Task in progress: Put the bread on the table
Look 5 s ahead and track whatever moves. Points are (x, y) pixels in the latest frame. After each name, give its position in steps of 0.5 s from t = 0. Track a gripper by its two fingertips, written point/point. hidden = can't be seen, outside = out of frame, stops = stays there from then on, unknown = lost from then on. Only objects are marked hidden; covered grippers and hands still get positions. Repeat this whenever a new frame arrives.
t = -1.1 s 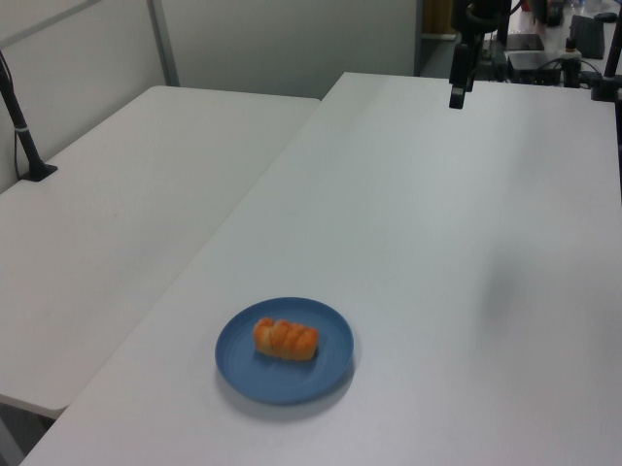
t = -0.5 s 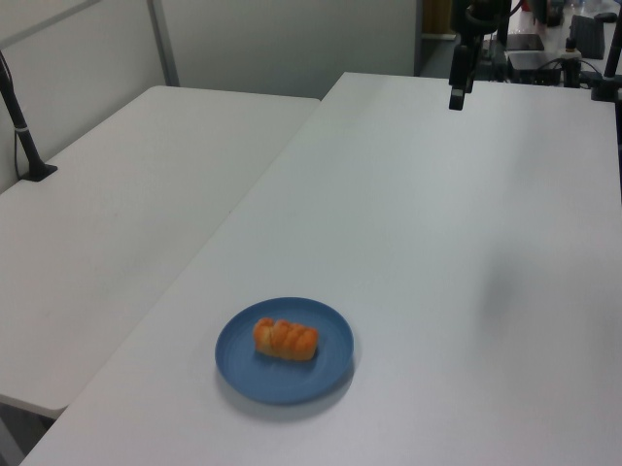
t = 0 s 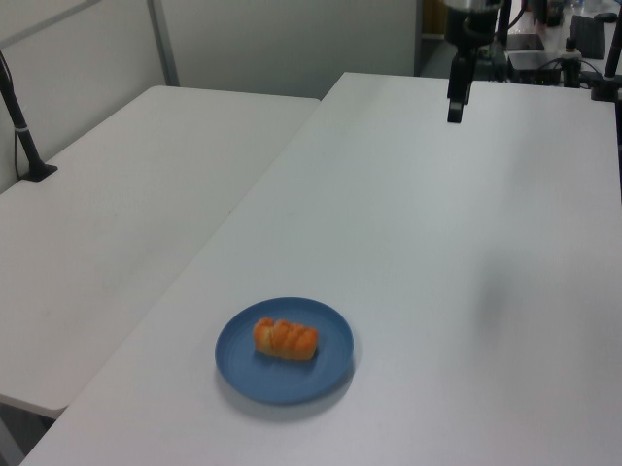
golden bread roll: (286, 340) (286, 340) (286, 340) (286, 340) (286, 340) (286, 340) (284, 337) (275, 308) (286, 236) (329, 161) (364, 125)
gripper: (461, 106)/(453, 123) (431, 140)/(425, 159) (381, 177)/(370, 199) (327, 240)/(311, 267) (301, 294)/(281, 324) (295, 319)/(276, 353) (288, 330)/(278, 348) (279, 304)/(269, 319) (282, 230)/(270, 242) (334, 155)/(326, 163) (368, 118)/(364, 126)

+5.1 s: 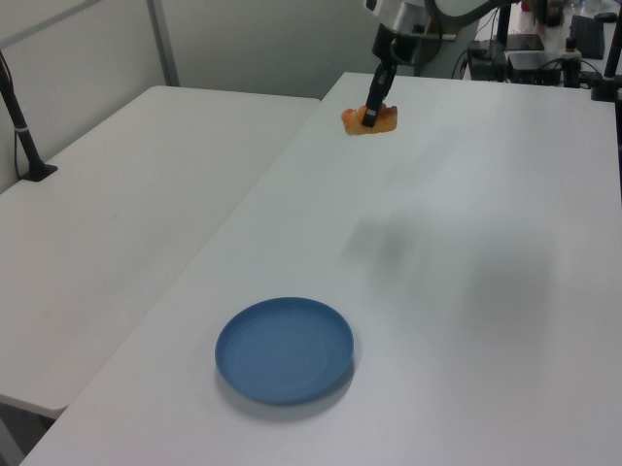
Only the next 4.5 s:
golden bread roll: (369, 119) (362, 141) (359, 171) (359, 183) stops
gripper: (372, 118)/(368, 125) (365, 137)/(360, 145) (360, 167)/(354, 176) (361, 179)/(355, 188) (365, 164)/(354, 181) (403, 119)/(386, 131) (454, 82)/(433, 96) (487, 56)/(469, 70) (490, 65)/(479, 80) (466, 76)/(458, 91)

